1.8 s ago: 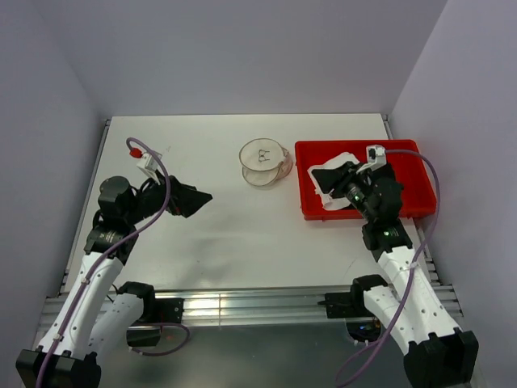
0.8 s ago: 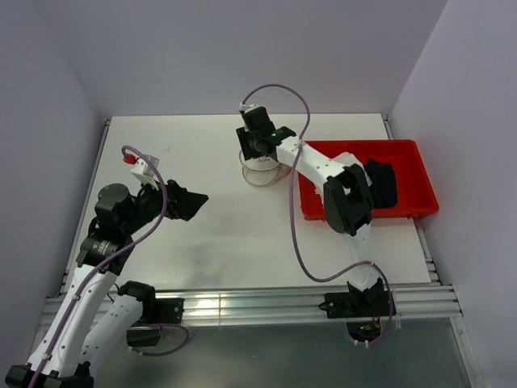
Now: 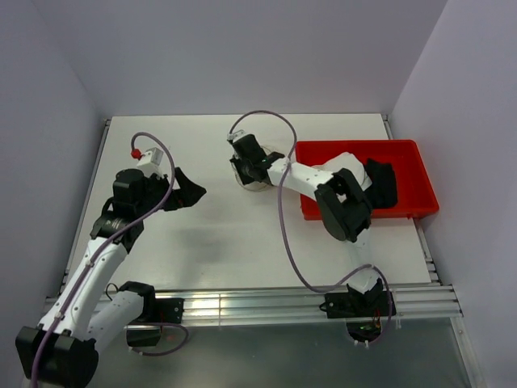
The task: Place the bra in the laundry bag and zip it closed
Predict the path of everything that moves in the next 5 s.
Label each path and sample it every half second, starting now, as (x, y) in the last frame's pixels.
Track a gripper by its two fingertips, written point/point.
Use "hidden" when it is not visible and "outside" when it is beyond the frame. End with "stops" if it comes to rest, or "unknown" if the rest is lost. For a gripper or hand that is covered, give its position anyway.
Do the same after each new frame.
white mesh laundry bag: (258, 167) (250, 179) (246, 183) (206, 173) (178, 181) (181, 198) stops
robot's left gripper: (183, 193)/(204, 190) (204, 207)/(222, 198) (221, 188)/(221, 188) (183, 146)/(183, 146) (146, 176)/(146, 176) (141, 197)/(146, 189) (150, 175)/(164, 163) (177, 177)/(195, 179) (180, 186)/(198, 189) stops
robot's right gripper: (245, 176)/(245, 176) (245, 166)/(245, 166) (250, 169)/(250, 169) (218, 148)/(218, 148) (206, 168)/(206, 168) (220, 176)/(236, 180) (320, 156)/(326, 159) (317, 180)/(330, 183) (328, 166)/(328, 166) (319, 181)/(330, 183) (327, 173)/(327, 173)

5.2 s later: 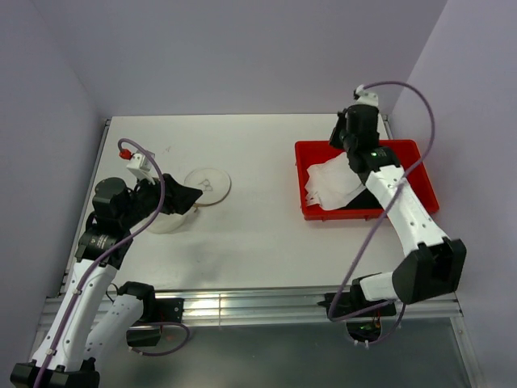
white bra: (334, 183) (334, 183) (334, 183) (319, 133) (300, 123) (279, 143) (258, 163) (253, 168) stops
robot's left gripper: (183, 187)/(201, 191) (183, 187)/(201, 191) (184, 188)/(202, 191) (185, 188)/(203, 191) (185, 188)/(203, 191) (194, 194)/(208, 192) (220, 186)/(233, 182) (250, 199)/(266, 196) (259, 189)/(259, 189) (261, 168)/(261, 168) (261, 185)/(271, 188)
robot's right gripper: (334, 133)/(334, 133) (318, 160)/(329, 161) (319, 183)/(323, 182) (330, 146)/(330, 146) (270, 92)/(270, 92) (275, 192)/(290, 187) (273, 205)/(283, 203) (286, 186)/(297, 186) (288, 183)/(298, 182) (284, 186)/(296, 185) (302, 184)/(305, 184)

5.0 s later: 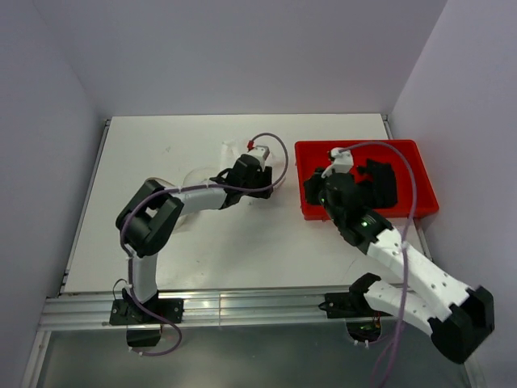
white bra: (253, 168) (254, 168) (257, 167) (283, 169) (278, 171) (277, 163) (273, 176) (276, 201) (273, 197) (265, 202) (262, 203)
robot's left gripper: (260, 186)/(272, 189) (270, 181)/(278, 185) (272, 170)/(272, 170) (277, 122)/(277, 122) (279, 122)/(279, 122) (282, 115)/(282, 115) (269, 106)/(269, 106) (238, 136)/(261, 140) (232, 149)/(247, 163) (254, 181)/(260, 188) (255, 183)/(255, 183)
robot's right gripper: (304, 182)/(307, 183) (310, 187)/(313, 187) (301, 192)/(305, 192) (292, 180)/(313, 169) (275, 211)/(286, 195) (263, 205)/(274, 191) (272, 209)/(272, 209) (281, 190)/(281, 190) (280, 190)/(280, 190) (272, 193)/(272, 193) (271, 201)/(281, 189)

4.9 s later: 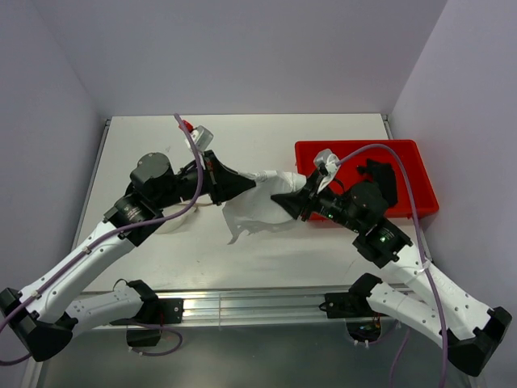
white mesh laundry bag: (183, 200) (183, 200) (183, 200) (183, 200) (183, 200) (187, 200) (206, 200) (220, 212) (224, 212) (224, 212) (218, 212)
white bra: (262, 202) (260, 206) (258, 221) (253, 216) (252, 193) (253, 183) (251, 173) (244, 165) (225, 176) (217, 187) (213, 200)
robot's left gripper: (255, 181)/(255, 181) (246, 181)/(246, 181) (248, 196)/(248, 196) (246, 184)/(247, 199) (150, 165)/(172, 155) (151, 191)/(153, 190) (204, 175)/(204, 175) (200, 207)/(200, 207) (194, 208)/(194, 208) (194, 207)/(194, 207) (195, 196)/(195, 196)
robot's right gripper: (271, 196)/(276, 189) (292, 209)/(311, 184) (262, 210)/(271, 180) (253, 214)/(253, 214) (257, 191)/(257, 191) (259, 179)/(260, 178) (261, 167)/(261, 166) (243, 156)/(243, 156) (225, 167)/(225, 166) (219, 175)/(219, 175) (219, 203)/(220, 202)

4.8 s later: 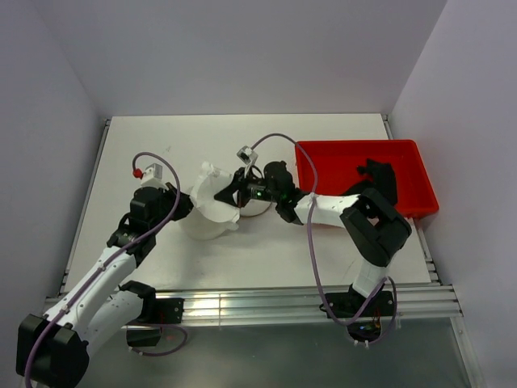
white mesh laundry bag: (221, 211) (211, 215) (214, 211) (225, 192) (230, 195) (235, 199) (240, 204) (234, 206) (229, 207) (227, 204) (223, 194)
white bra: (214, 196) (210, 208) (212, 209) (222, 196) (225, 199) (228, 202) (230, 205) (222, 205) (216, 205) (214, 203) (210, 201)
robot's left gripper: (195, 198)/(195, 198) (201, 193)/(201, 193) (210, 193)/(210, 193) (214, 200)/(214, 200) (230, 219)/(230, 219) (225, 217)/(225, 217) (204, 219)/(204, 219) (192, 219)/(192, 219) (181, 208)/(181, 208) (183, 209)/(183, 209) (184, 192)/(184, 192)
robot's right gripper: (216, 196)/(216, 196) (213, 210)/(213, 209) (201, 217)/(202, 216) (223, 190)/(224, 190) (230, 171)/(230, 171) (228, 189)/(229, 189) (215, 205)/(240, 201) (223, 186)/(244, 182) (263, 194)/(279, 194) (266, 199)/(273, 200) (270, 184)/(270, 184)

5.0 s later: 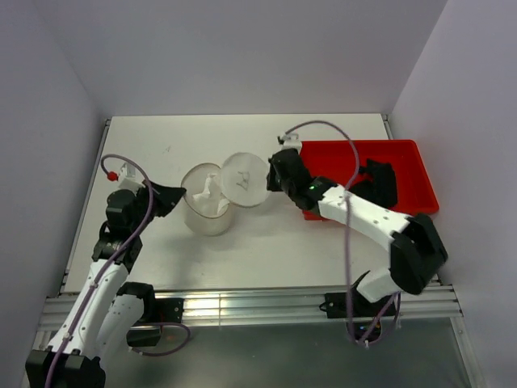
white mesh laundry bag: (222, 192) (228, 154) (219, 170) (190, 170) (175, 174) (182, 180) stops
white bra: (209, 201) (215, 174) (213, 188) (185, 186) (168, 185) (165, 185) (161, 183) stops
black bra: (372, 187) (372, 187) (372, 187) (372, 187) (372, 187) (372, 187) (372, 187) (371, 186) (348, 138) (280, 169) (263, 180)
robot's left gripper: (183, 189)/(183, 189) (177, 176)/(177, 176) (175, 188)/(175, 188) (160, 170)/(160, 170) (131, 190)/(141, 173) (146, 173)/(160, 162) (193, 186)/(207, 190) (196, 197)/(211, 205) (196, 197)/(211, 204) (196, 195)/(211, 198) (209, 196)/(224, 193)
robot's right gripper: (269, 177)/(269, 177) (271, 124)/(271, 124) (231, 144)/(231, 144) (218, 129)/(218, 129) (193, 143)/(193, 143) (215, 140)/(238, 139) (350, 161)/(369, 173) (375, 179)/(379, 181) (352, 113)/(352, 113) (276, 132)/(277, 133) (260, 148)/(281, 150)

